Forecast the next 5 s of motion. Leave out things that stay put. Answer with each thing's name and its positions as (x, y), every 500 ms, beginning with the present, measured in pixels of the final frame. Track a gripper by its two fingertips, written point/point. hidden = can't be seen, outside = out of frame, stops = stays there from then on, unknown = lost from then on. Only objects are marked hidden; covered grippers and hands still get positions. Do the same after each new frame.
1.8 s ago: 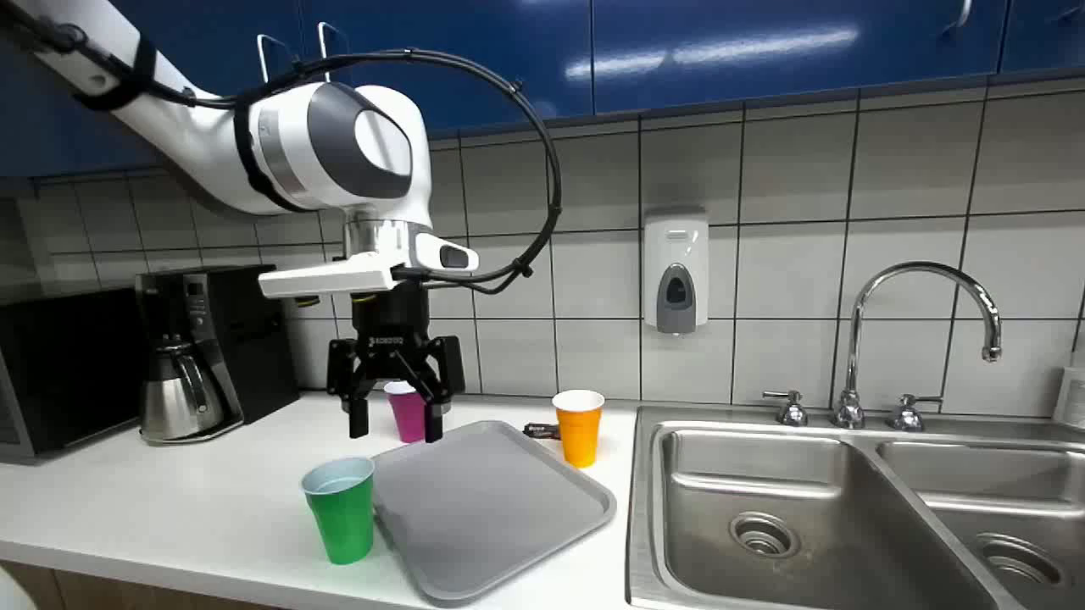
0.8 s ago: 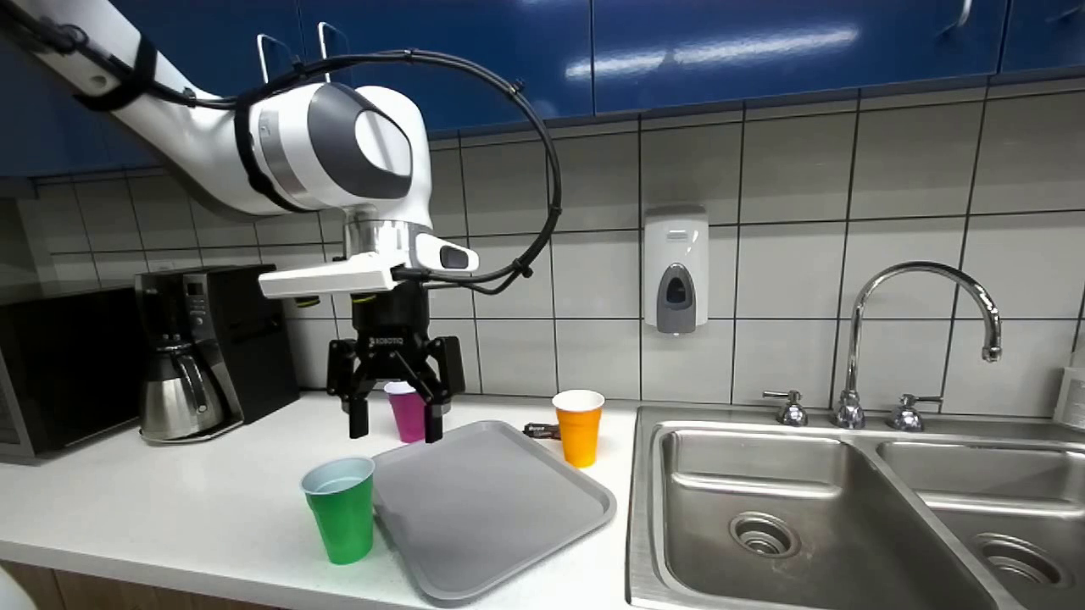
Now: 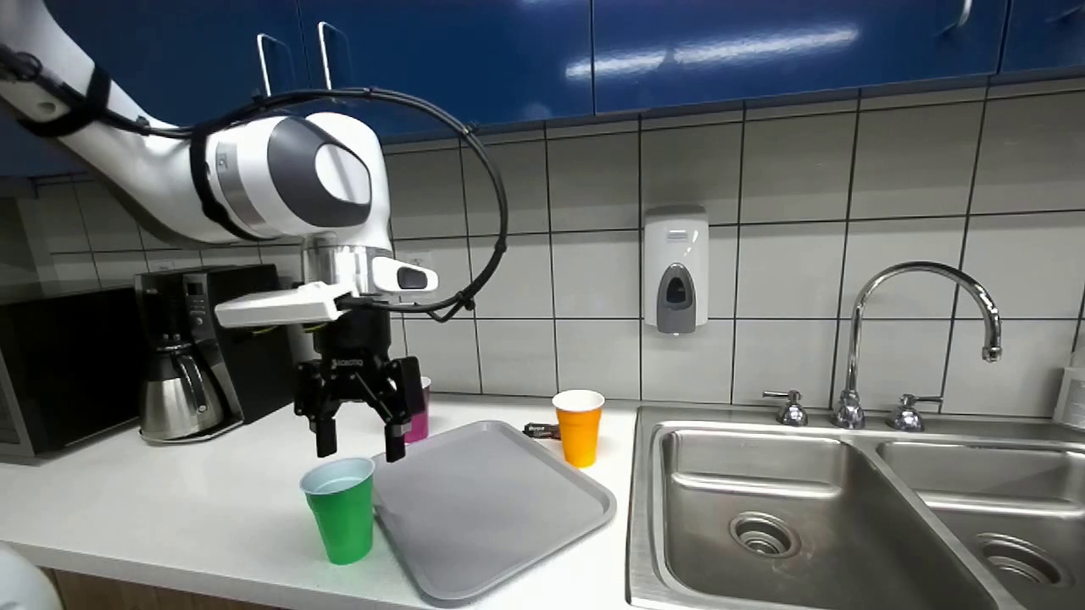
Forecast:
gripper: (399, 457)/(332, 455) (363, 473)/(308, 465) (359, 482)/(314, 469) (361, 492)/(321, 473) (361, 501)/(325, 480) (362, 510)/(329, 486) (362, 520)/(330, 494) (356, 522)/(337, 507) (348, 515)/(346, 514) (340, 506)/(339, 505) (332, 483)/(331, 482)

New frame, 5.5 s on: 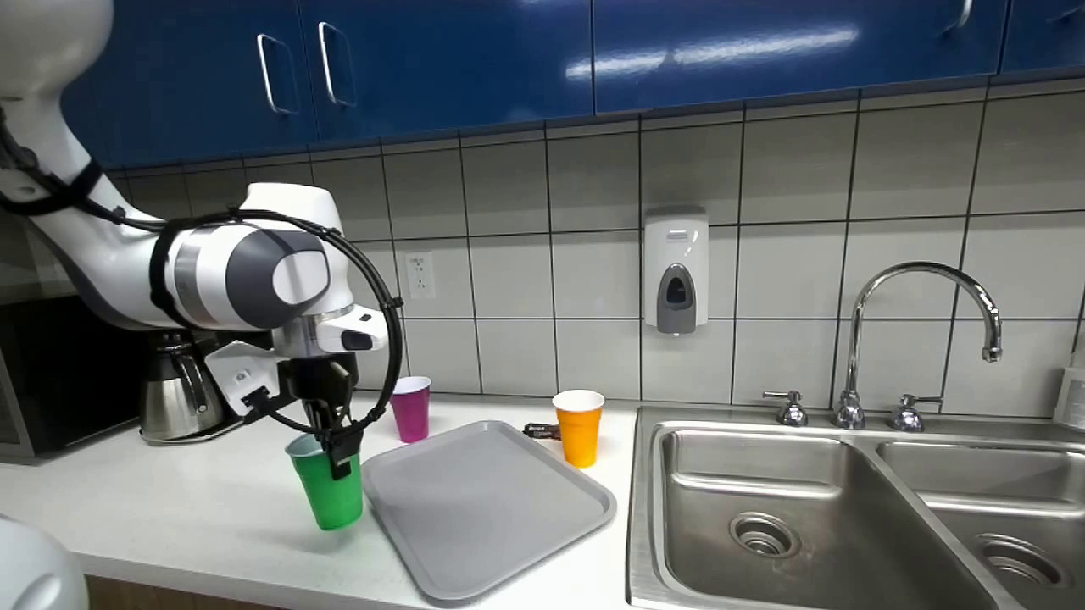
green plastic cup: (329, 480) (353, 471) (385, 468) (408, 473) (423, 481) (437, 489) (441, 491) (446, 494) stops
gripper: (343, 475)/(341, 474) (365, 465)/(364, 464) (401, 459)/(400, 459) (428, 467)/(427, 466) (448, 474)/(447, 473) (459, 480)/(457, 480) (463, 483)/(461, 482) (472, 483)/(470, 483) (472, 486)/(470, 485) (470, 489)/(468, 489) (479, 494)/(455, 490)

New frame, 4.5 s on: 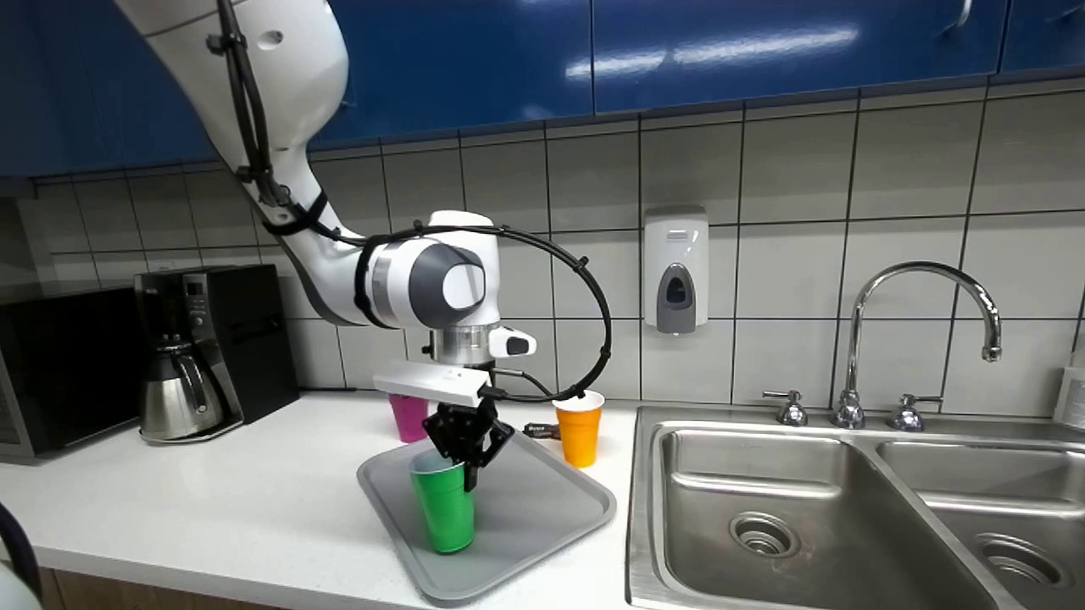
gripper: (470, 489)/(468, 489) (480, 494)/(454, 489) (493, 489)/(437, 479) (493, 480)/(436, 470) (493, 455)/(437, 446) (501, 427)/(445, 420) (516, 413)/(463, 406) (549, 408)/(498, 401) (584, 403)/(535, 397) (621, 396)/(572, 390) (636, 403)/(587, 397)

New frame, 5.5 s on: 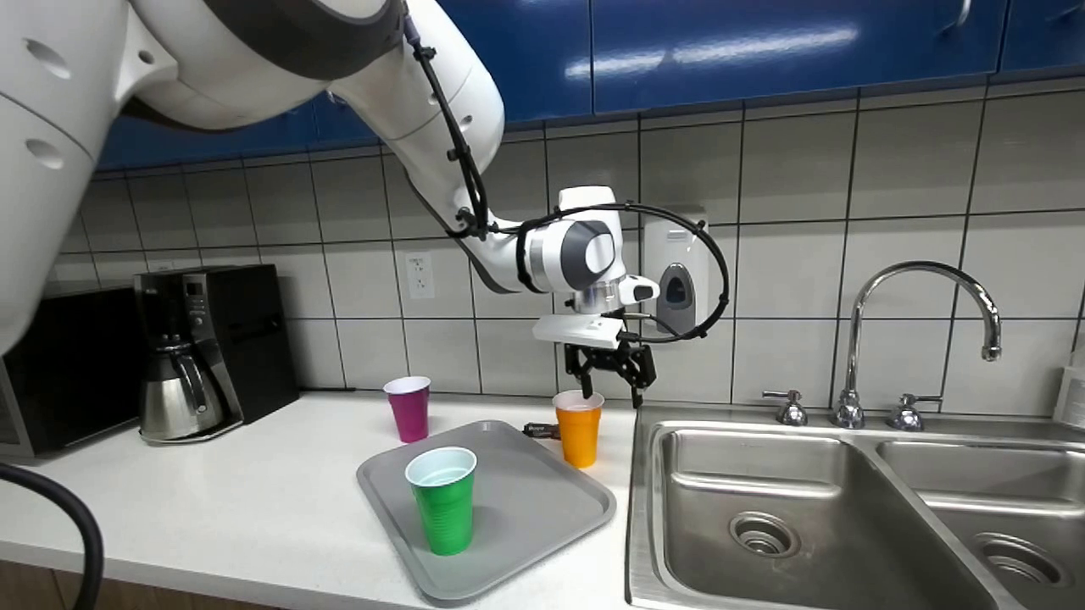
orange plastic cup: (578, 427) (578, 427) (578, 427) (578, 427) (577, 428) (576, 429) (578, 423) (568, 410) (542, 412) (519, 426) (513, 435)
gripper: (638, 407)/(590, 400) (633, 413)/(587, 405) (625, 419)/(580, 412) (620, 423)/(577, 417) (606, 425)/(587, 422) (598, 423)/(597, 423) (601, 421)/(599, 420) (591, 398)/(589, 398) (566, 401)/(564, 400) (538, 424)/(536, 423) (532, 433)/(530, 433)

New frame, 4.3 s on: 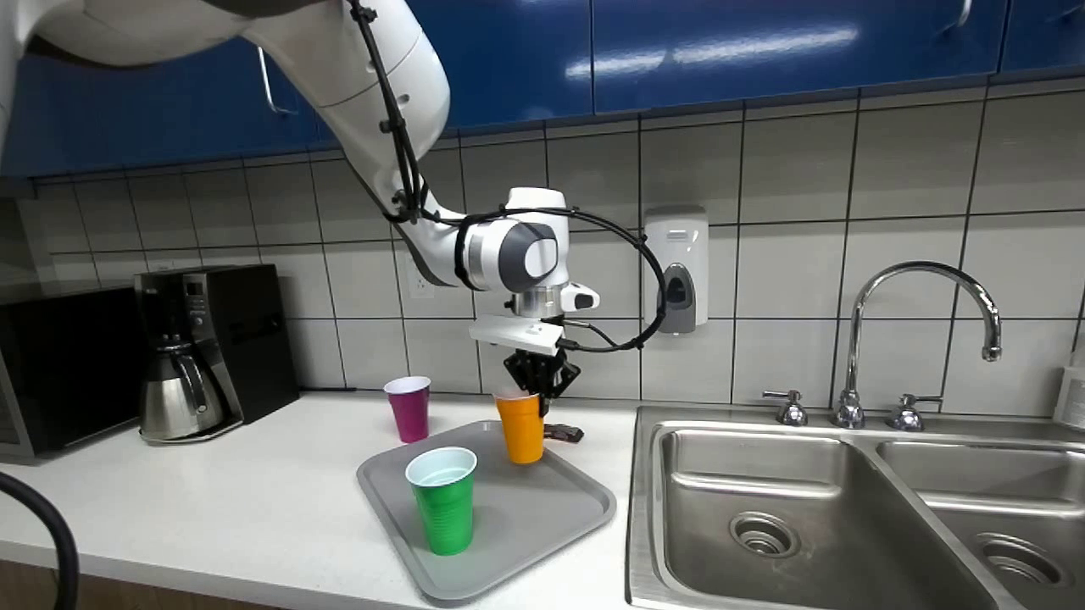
orange plastic cup: (520, 424) (515, 432) (510, 441) (506, 448) stops
gripper: (545, 415)/(543, 415) (532, 433)/(530, 432) (531, 436)/(529, 435) (530, 441)/(528, 440) (541, 445)/(517, 440) (550, 430)/(500, 421) (542, 402)/(490, 394) (536, 403)/(484, 395) (536, 403)/(484, 395) (536, 404)/(484, 395) (522, 401)/(471, 394)

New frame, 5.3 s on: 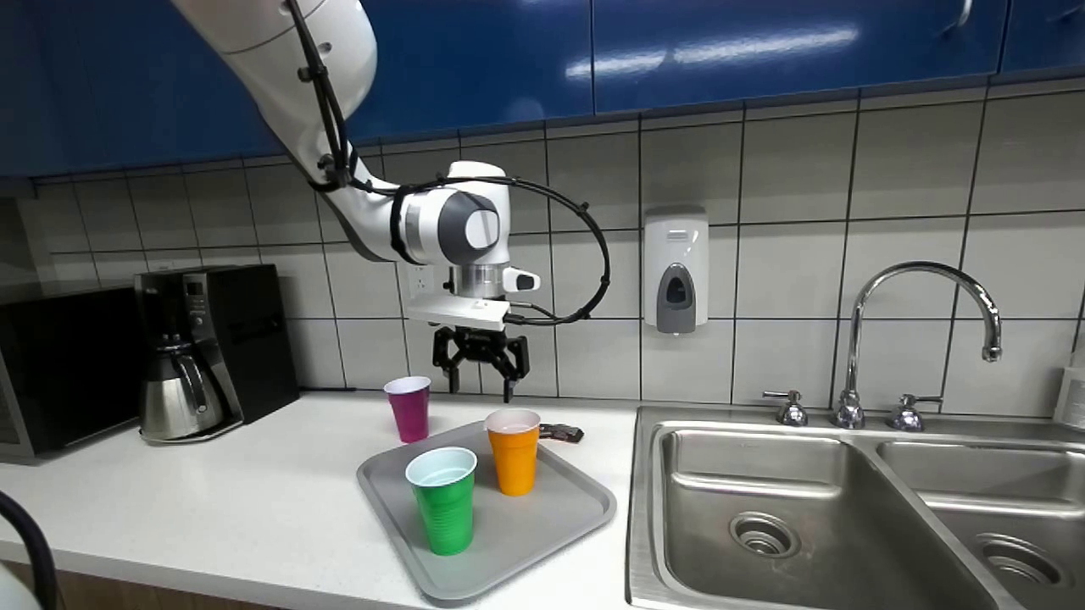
gripper: (508, 400)/(457, 394) (486, 395)/(436, 389) (478, 390)/(429, 384) (469, 387)/(422, 382) (457, 388)/(411, 384) (451, 389)/(407, 386) (450, 390)/(408, 386) (448, 392)/(408, 388) (443, 397)/(415, 393) (432, 398)/(427, 398) (430, 397)/(429, 396)

